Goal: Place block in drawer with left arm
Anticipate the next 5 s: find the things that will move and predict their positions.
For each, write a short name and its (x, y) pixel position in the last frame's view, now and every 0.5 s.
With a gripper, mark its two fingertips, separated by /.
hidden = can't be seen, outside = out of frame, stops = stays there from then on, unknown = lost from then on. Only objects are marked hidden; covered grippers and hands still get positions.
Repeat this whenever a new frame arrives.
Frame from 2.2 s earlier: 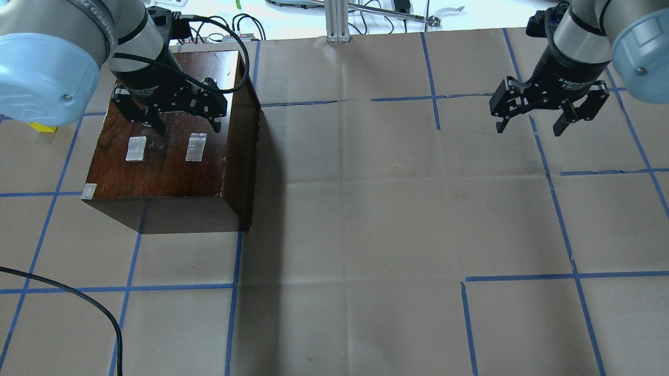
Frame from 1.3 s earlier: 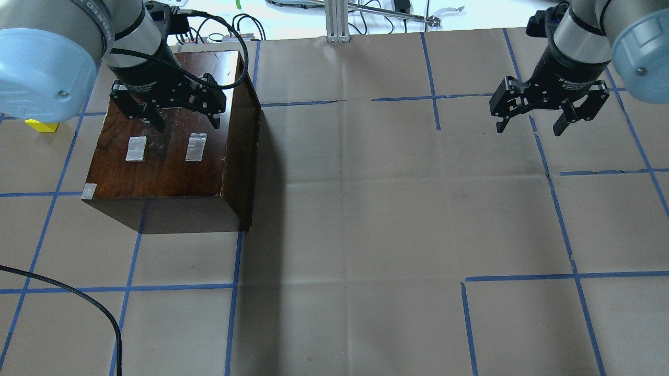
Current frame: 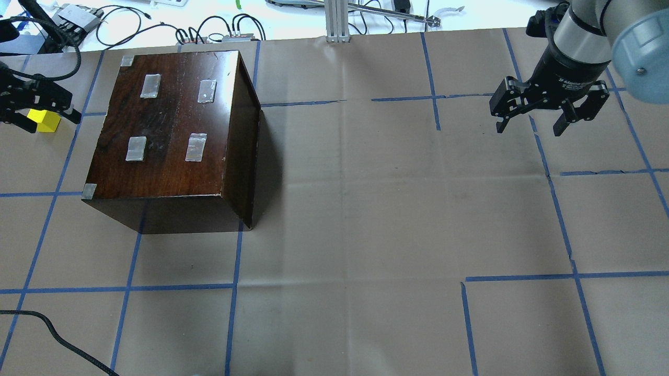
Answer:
light wooden drawer: hidden hidden hidden hidden hidden hidden hidden (136, 140) (120, 141) (108, 143) (106, 143)
robot's left gripper: (40, 129)/(80, 120) (25, 143)/(57, 130) (47, 151)/(75, 139) (67, 152)/(95, 142) (82, 152)/(108, 143) (86, 150)/(113, 141) (74, 151)/(102, 143) (49, 157)/(80, 151) (33, 160)/(64, 155) (17, 162)/(49, 159) (3, 157)/(38, 154)

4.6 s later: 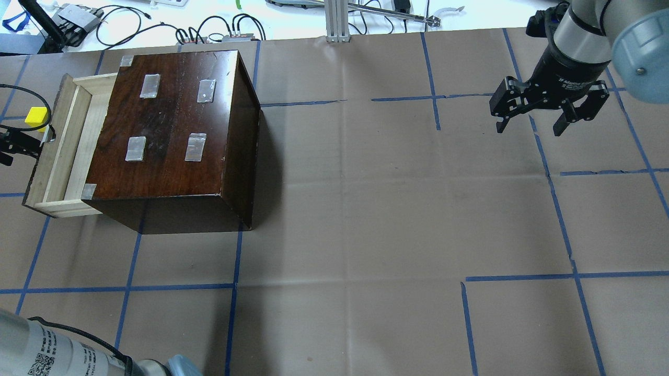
yellow block: (39, 118) (39, 118) (39, 118) (39, 118) (39, 118) (39, 118) (39, 118) (39, 118) (37, 118) (24, 116) (3, 110)
robot's left gripper: (14, 162)/(47, 159) (0, 156)/(36, 153) outside/(19, 136) outside/(3, 115) outside outside/(9, 98) (18, 106)/(45, 105) (33, 115)/(59, 115) (31, 118)/(55, 119) (20, 116)/(37, 117) outside/(4, 112)

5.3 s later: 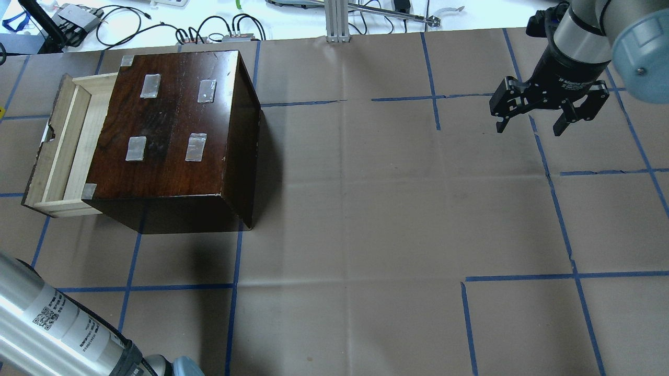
yellow block: (1, 110) (15, 119) (48, 128) (70, 139) (75, 143) (80, 148) stops
robot's left gripper: outside outside/(14, 121) (48, 130)/(72, 126) (71, 143)/(94, 140) (74, 145)/(96, 142) (63, 143)/(100, 138) (45, 131)/(87, 126) (46, 125)/(92, 118) (111, 122)/(159, 113) (160, 131)/(209, 122) (171, 145)/(222, 139)

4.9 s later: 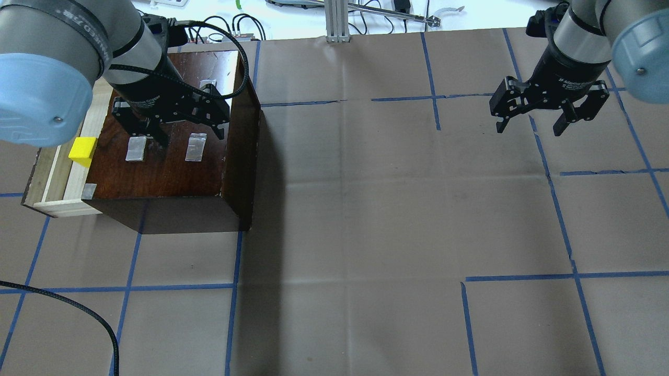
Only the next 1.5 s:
robot's left gripper: (170, 142)/(221, 135) (170, 149)/(221, 147) (165, 150)/(216, 149) (165, 150)/(215, 148)

